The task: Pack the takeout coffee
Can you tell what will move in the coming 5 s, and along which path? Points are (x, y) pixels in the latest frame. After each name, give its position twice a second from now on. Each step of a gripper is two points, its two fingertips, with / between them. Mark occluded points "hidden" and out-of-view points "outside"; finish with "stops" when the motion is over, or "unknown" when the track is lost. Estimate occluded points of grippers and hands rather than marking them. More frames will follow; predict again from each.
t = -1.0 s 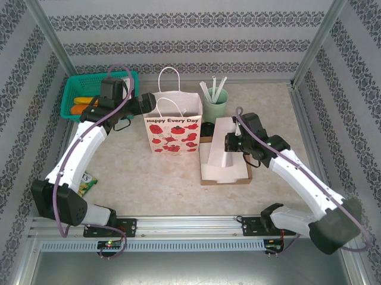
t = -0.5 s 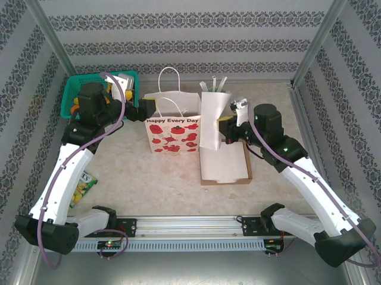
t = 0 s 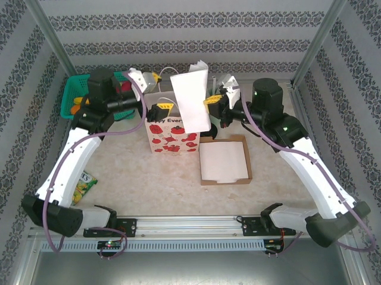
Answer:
white paper napkin: (192, 99) (180, 99) (178, 97) (177, 108) (183, 110) (183, 104) (174, 89) (168, 89) (165, 104) (161, 108) (160, 109)
robot's left gripper: (162, 81)/(173, 105) (167, 65)/(174, 95) (171, 60)/(174, 93) (178, 76)/(173, 105) (171, 83)/(166, 101) (165, 90)/(164, 92) (163, 75)/(163, 75) (150, 80)/(150, 81) (139, 92)/(139, 92) (136, 95)/(136, 95) (144, 101)/(144, 101)
robot's right gripper: (205, 103)/(205, 103) (193, 104)/(193, 103) (186, 102)/(186, 102) (180, 102)/(180, 102) (185, 104)/(185, 103) (186, 103)/(186, 102) (184, 82)/(184, 81) (171, 89)/(172, 88) (177, 99)/(184, 88) (190, 103)/(209, 87) (197, 104)/(218, 90)

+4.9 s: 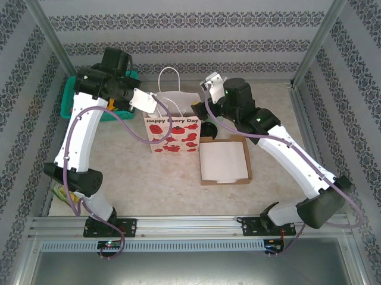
robot's left gripper: (141, 100)/(141, 100) (151, 105)/(151, 105) (152, 98)/(149, 105) (154, 84)/(151, 102) (135, 66)/(153, 89) (86, 96)/(114, 91) (75, 145)/(95, 133) (101, 142)/(121, 137) (110, 137)/(131, 136) (107, 137)/(128, 135) (107, 137)/(128, 135)
robot's right gripper: (196, 103)/(217, 89) (200, 108)/(221, 95) (202, 108)/(224, 95) (203, 106)/(226, 95) (219, 99)/(243, 97) (248, 104)/(270, 113) (264, 124)/(285, 133) (250, 132)/(270, 135) (246, 129)/(267, 130) (246, 134)/(267, 134) (252, 128)/(273, 131)

